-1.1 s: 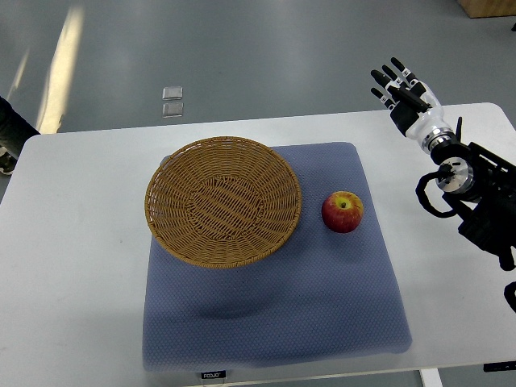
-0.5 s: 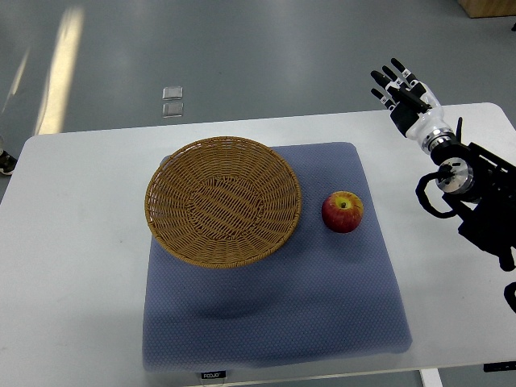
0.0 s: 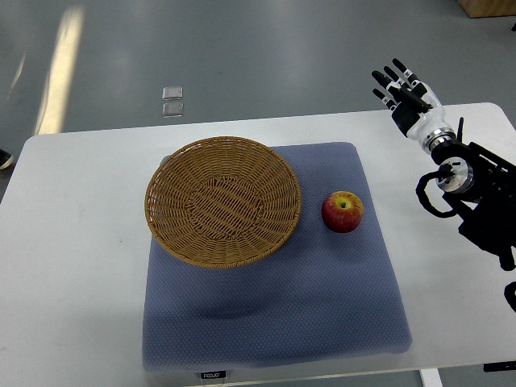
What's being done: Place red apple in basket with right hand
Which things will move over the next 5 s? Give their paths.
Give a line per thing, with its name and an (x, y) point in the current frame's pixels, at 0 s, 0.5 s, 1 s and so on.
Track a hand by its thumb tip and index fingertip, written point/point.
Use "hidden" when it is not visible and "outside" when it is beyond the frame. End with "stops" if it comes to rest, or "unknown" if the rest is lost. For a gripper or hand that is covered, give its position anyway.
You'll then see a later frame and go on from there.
white and black robot hand: (390, 88)/(394, 60) (394, 83)/(399, 55) (391, 81)/(386, 42) (382, 84)/(361, 26) (373, 100)/(339, 31) (369, 170)/(325, 116) (368, 134)/(336, 78) (366, 165)/(326, 116) (365, 210)/(314, 171) (362, 225)/(311, 189) (357, 229)/(310, 199)

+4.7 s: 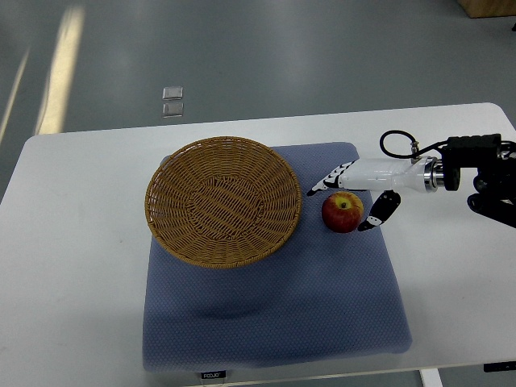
red apple: (343, 212) (342, 212) (342, 201) (306, 194) (260, 186) (233, 190) (234, 205) stops
white and black robot hand: (359, 229)/(308, 194) (356, 230)/(311, 202) (356, 218)/(315, 194) (319, 211)/(279, 187) (274, 205)/(232, 179) (246, 209)/(205, 183) (248, 215)/(201, 185) (248, 157)/(199, 106) (245, 82)/(204, 9) outside (379, 42)/(383, 27)

